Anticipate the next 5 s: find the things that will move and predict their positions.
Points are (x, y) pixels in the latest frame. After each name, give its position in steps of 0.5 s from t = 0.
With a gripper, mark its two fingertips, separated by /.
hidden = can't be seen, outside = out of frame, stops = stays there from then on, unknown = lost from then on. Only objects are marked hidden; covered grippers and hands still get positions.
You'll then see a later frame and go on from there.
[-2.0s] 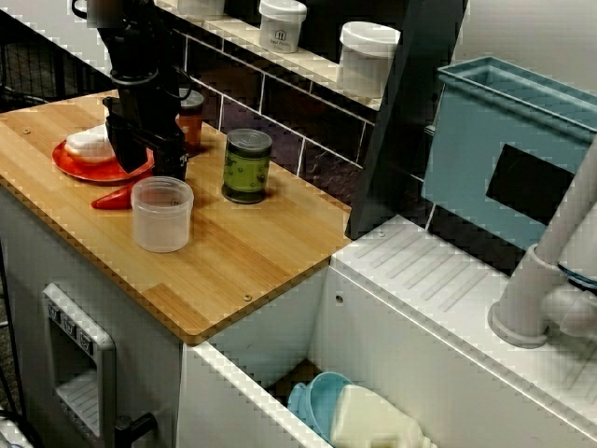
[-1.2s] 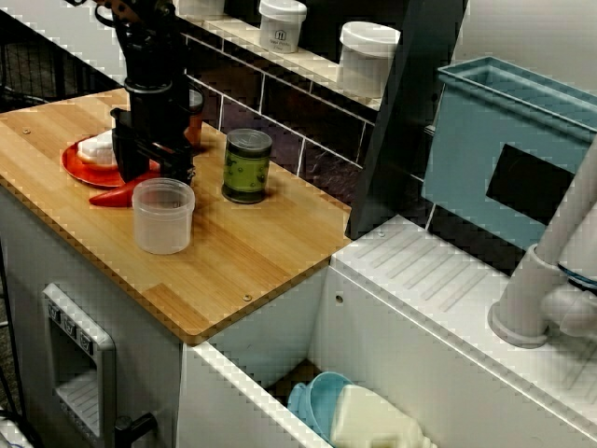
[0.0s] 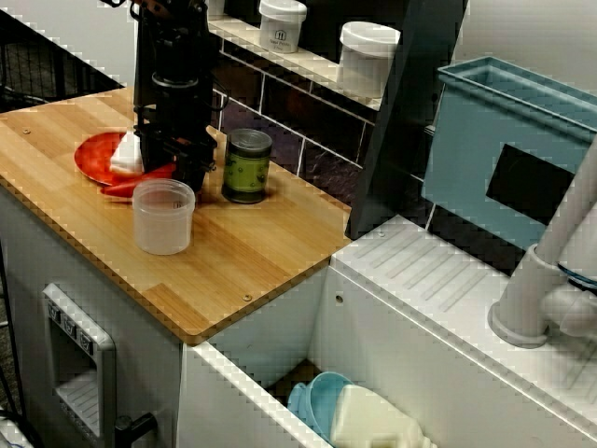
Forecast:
red chili pepper: (145, 178) (162, 139) (164, 123) (156, 111) (137, 126) (125, 147) (146, 167) (178, 185) (217, 203) (240, 236) (244, 254)
black robot gripper: (157, 174)/(189, 192) (174, 135)/(205, 151) (177, 120)/(207, 135) (169, 107)/(199, 123) (152, 122)/(181, 137) (141, 143)/(171, 158) (162, 163)/(194, 181) (192, 181)/(225, 200) (227, 198)/(262, 217) (245, 230)/(281, 248) (246, 245)/(283, 265)

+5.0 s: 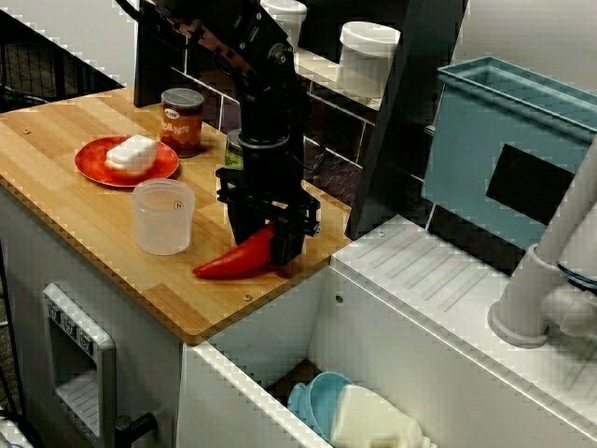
black robot gripper: (246, 245)/(283, 265) (234, 238)/(270, 259) (222, 231)/(258, 252) (209, 224)/(246, 245) (197, 217)/(233, 239) (184, 210)/(221, 232) (172, 203)/(208, 226) (160, 196)/(196, 219) (147, 189)/(184, 213) (155, 198)/(193, 222) (160, 208)/(200, 232)

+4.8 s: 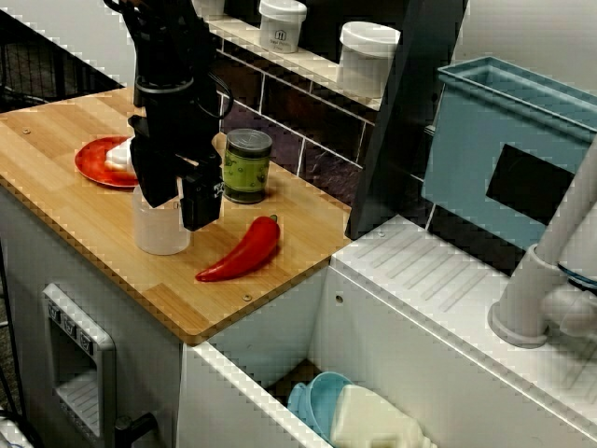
clear plastic cup: (163, 217) (163, 217) (167, 218) (170, 218) (170, 197) (180, 165) (176, 132) (165, 98) (146, 74) (126, 61) (110, 61)
black robot gripper: (160, 204)/(199, 229) (162, 212)/(201, 237) (170, 219)/(195, 237) (176, 225)/(188, 235) (179, 202)/(189, 210) (190, 167)/(199, 175) (185, 130)/(194, 137) (174, 94)/(182, 101) (155, 68)/(164, 75) (134, 55)/(143, 61) (119, 55)/(127, 60)

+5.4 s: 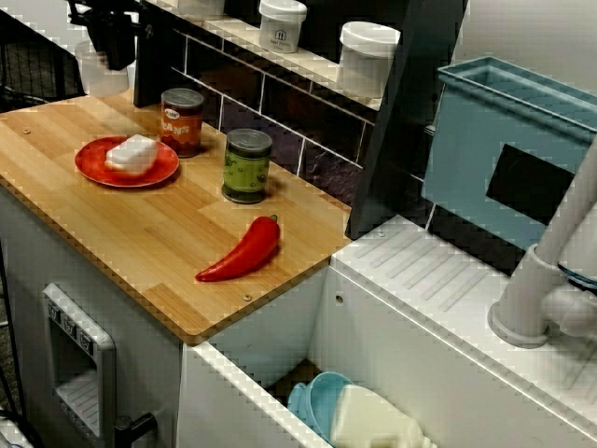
clear plastic cup: (102, 68) (103, 77) (107, 88) (110, 95) (113, 102) stops
black robot gripper: (110, 63)/(118, 69) (112, 73)/(120, 79) (114, 86)/(125, 92) (113, 81)/(136, 90) (112, 76)/(147, 88) (112, 73)/(152, 86) (113, 78)/(152, 92) (115, 95)/(154, 109) (123, 116)/(163, 128) (126, 111)/(165, 123) (108, 107)/(147, 120)

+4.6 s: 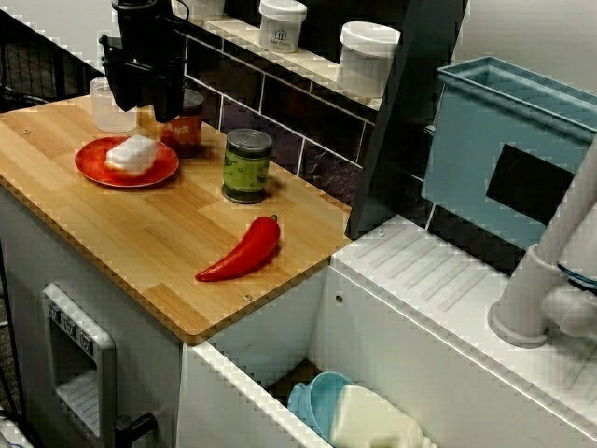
red plate: (127, 161) (127, 161) (127, 161) (127, 161) (127, 161) (127, 162) (127, 162) (132, 169) (141, 177) (148, 180) (149, 183)
white and orange toy sushi: (132, 157) (132, 157) (132, 157) (132, 157) (132, 157) (135, 159) (139, 161) (149, 170) (160, 179) (166, 182) (169, 183)
black robot gripper: (127, 110)/(165, 122) (106, 109)/(143, 122) (93, 119)/(123, 132) (92, 126)/(106, 131) (95, 134)/(104, 138) (102, 146)/(111, 149) (109, 157)/(118, 161) (119, 172)/(129, 175) (131, 179)/(140, 182) (138, 171)/(148, 174) (136, 176)/(145, 179)

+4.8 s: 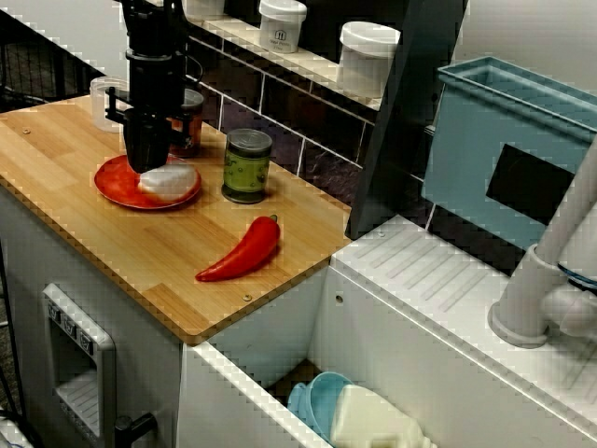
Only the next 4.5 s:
red plate: (148, 181) (149, 185) (150, 188) (150, 188) (150, 188) (150, 188) (150, 188) (150, 188) (154, 189) (158, 191)
black robot gripper: (139, 171)/(148, 174) (131, 183)/(141, 186) (126, 194)/(136, 197) (127, 202)/(137, 205) (127, 201)/(143, 206) (126, 182)/(158, 193) (130, 172)/(174, 187) (141, 185)/(188, 198) (150, 190)/(189, 201) (156, 192)/(188, 202)

